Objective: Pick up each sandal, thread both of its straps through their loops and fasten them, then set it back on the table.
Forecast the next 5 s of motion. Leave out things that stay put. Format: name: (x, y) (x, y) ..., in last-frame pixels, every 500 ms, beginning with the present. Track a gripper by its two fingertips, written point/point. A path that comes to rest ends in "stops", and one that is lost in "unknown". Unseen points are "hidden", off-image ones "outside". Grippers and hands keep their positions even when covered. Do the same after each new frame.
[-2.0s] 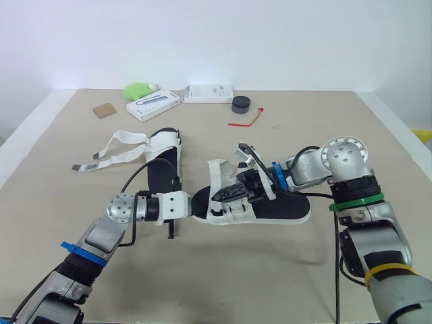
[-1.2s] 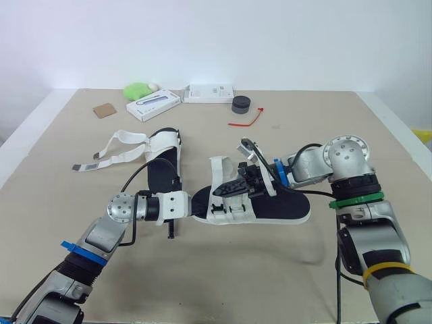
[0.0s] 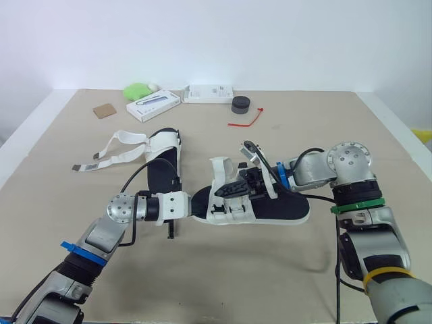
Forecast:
right gripper: (215, 193)/(216, 195) (217, 195)/(219, 197) (217, 198)/(218, 199) (214, 200)/(215, 201) (212, 196)/(214, 197) (211, 195)/(213, 196) (209, 204)/(211, 203) (212, 202)/(214, 202) (214, 199)/(215, 200) (215, 202)/(217, 203) (218, 205)/(219, 207)

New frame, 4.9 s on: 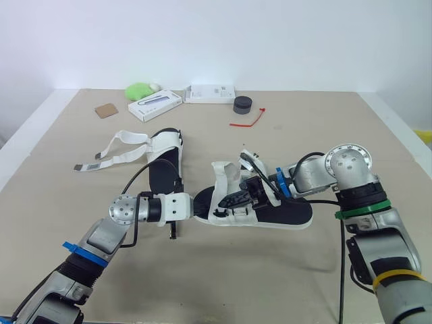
right gripper: (218, 205)/(219, 206) (217, 209)/(219, 209) (217, 207)/(219, 207) (217, 204)/(219, 203) (217, 200)/(219, 200) (216, 209)/(217, 207) (216, 200)/(217, 199) (215, 191)/(217, 190) (217, 200)/(218, 198) (225, 213)/(234, 194) (227, 244)/(238, 225)

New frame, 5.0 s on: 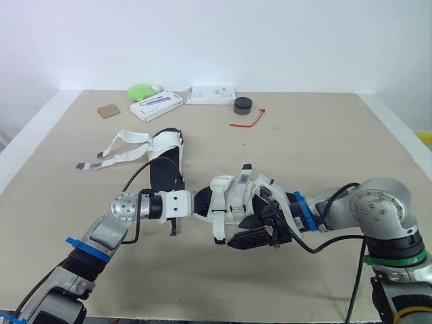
right gripper: (227, 244)/(238, 225) (213, 235)/(223, 227) (214, 232)/(219, 230) (218, 238)/(220, 237) (221, 245)/(221, 235) (227, 236)/(224, 206) (218, 228)/(234, 244) (215, 228)/(225, 237) (212, 226)/(216, 228) (207, 211)/(209, 210) (205, 192)/(206, 190)

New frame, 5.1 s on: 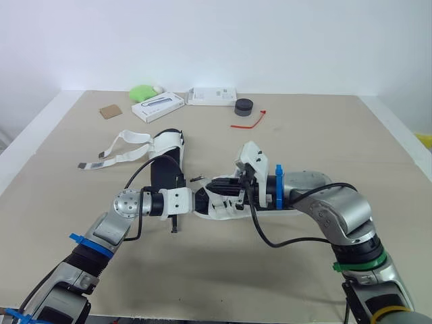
black and white strap sandal: (250, 196) (250, 196) (250, 196) (250, 196) (250, 196) (250, 196) (250, 196) (247, 196) (245, 194) (258, 181) (293, 166)
left gripper: (209, 198)/(209, 204) (209, 198)/(209, 204) (210, 198)/(210, 204) (210, 199)/(210, 205) (210, 199)/(210, 205) (210, 199)/(210, 204) (206, 192)/(209, 209) (200, 186)/(207, 222) (199, 190)/(206, 229) (200, 186)/(208, 224) (202, 183)/(211, 220)
right gripper: (205, 187)/(207, 185) (213, 181)/(214, 179) (214, 182)/(215, 180) (206, 172)/(223, 156) (199, 172)/(208, 157) (209, 175)/(211, 172) (229, 170)/(233, 158) (259, 181)/(265, 155) (254, 188)/(256, 170) (268, 171)/(269, 166) (305, 165)/(309, 160)

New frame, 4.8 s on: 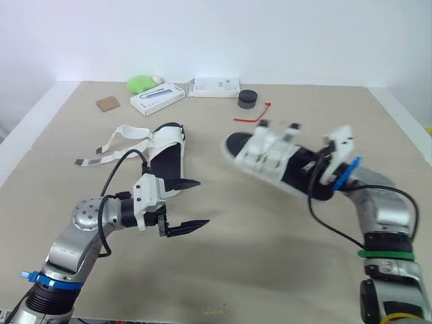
black and white strap sandal: (278, 162) (316, 173) (314, 171) (310, 171) stops
black and white strap sandal: (154, 158) (154, 158) (154, 158) (154, 158) (154, 158) (154, 158) (154, 158) (153, 157) (152, 155) (153, 154) (160, 168)
left gripper: (201, 183)/(210, 220) (204, 184)/(213, 221) (206, 186)/(215, 223) (205, 187)/(213, 223) (192, 176)/(203, 207) (176, 164)/(195, 185) (162, 154)/(192, 163) (161, 150)/(194, 155) (166, 145)/(188, 148) (172, 146)/(178, 148) (177, 166)/(181, 169)
right gripper: (296, 161)/(299, 156) (319, 171)/(325, 167) (316, 169)/(321, 165) (303, 165)/(323, 154) (255, 189)/(262, 164) (224, 200)/(224, 167) (221, 195)/(222, 162) (220, 192)/(221, 159) (219, 190)/(221, 158) (219, 179)/(223, 149) (227, 171)/(232, 143)

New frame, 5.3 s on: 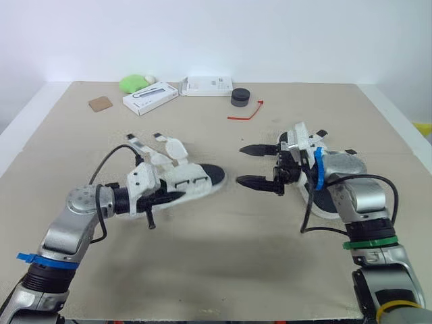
black and white strap sandal: (169, 186) (195, 214) (194, 214) (192, 211) (195, 207) (196, 204) (195, 204) (193, 204) stops
left gripper: (182, 189)/(186, 193) (200, 231)/(203, 236) (199, 231)/(202, 237) (200, 229)/(202, 236) (189, 206)/(191, 230) (182, 185)/(185, 221) (188, 171)/(196, 203) (191, 169)/(199, 201) (193, 167)/(201, 200) (188, 162)/(197, 177) (189, 167)/(194, 166)
right gripper: (236, 180)/(239, 150) (244, 202)/(241, 167) (241, 205)/(239, 170) (239, 207)/(236, 171) (240, 206)/(240, 174) (240, 207)/(241, 182) (236, 213)/(236, 209) (233, 214)/(233, 210) (230, 215)/(230, 210) stops

